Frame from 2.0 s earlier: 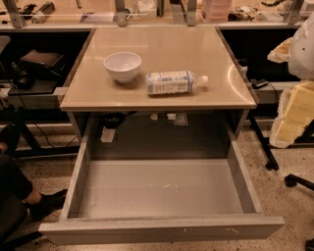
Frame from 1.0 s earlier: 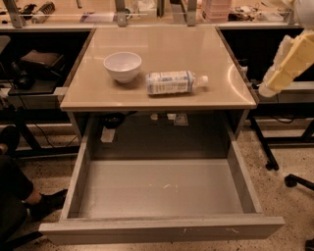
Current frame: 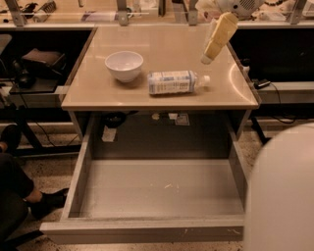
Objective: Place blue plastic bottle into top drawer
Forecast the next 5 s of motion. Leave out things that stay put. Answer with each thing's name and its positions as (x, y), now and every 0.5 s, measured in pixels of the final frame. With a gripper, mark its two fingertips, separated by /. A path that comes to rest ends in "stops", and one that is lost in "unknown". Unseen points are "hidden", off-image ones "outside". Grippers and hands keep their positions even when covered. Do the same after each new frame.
blue-labeled plastic bottle: (176, 82) (176, 82) (176, 82) (176, 82) (176, 82) (176, 82) (176, 82) (176, 82) (176, 82) (176, 81) (186, 75)
robot gripper with yellow fingers: (205, 61)/(197, 7) (198, 61)/(193, 10) (191, 61)/(189, 14) (185, 64)/(185, 21) (183, 73)/(181, 34) (180, 82)/(176, 47) (176, 87)/(172, 53) (174, 84)/(170, 57) (171, 81)/(166, 65) (170, 80)/(166, 67) (179, 74)/(176, 60)

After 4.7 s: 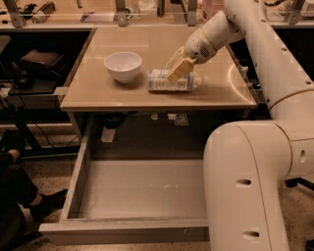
blue-labeled plastic bottle: (177, 80) (191, 72) (205, 64) (216, 53) (217, 36) (210, 50) (205, 82) (201, 113) (197, 141) (194, 168) (193, 178)
robot gripper with yellow fingers: (170, 79)/(165, 67) (184, 71)/(181, 57) (198, 63)/(197, 47) (207, 51)/(209, 33) (206, 32)/(212, 12) (199, 47)/(206, 25) (194, 81)/(200, 60) (190, 113)/(196, 92) (185, 142)/(191, 123) (180, 170)/(186, 153) (179, 180)/(185, 163)

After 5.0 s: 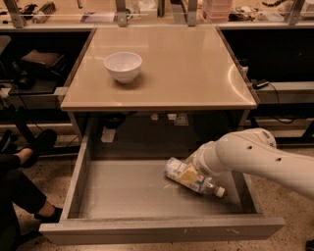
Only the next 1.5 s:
blue-labeled plastic bottle: (193, 178) (194, 176) (196, 174) (197, 172)
robot gripper with yellow fingers: (179, 180)/(185, 163) (180, 178)/(187, 161) (179, 181)/(194, 152) (178, 184)/(201, 145)

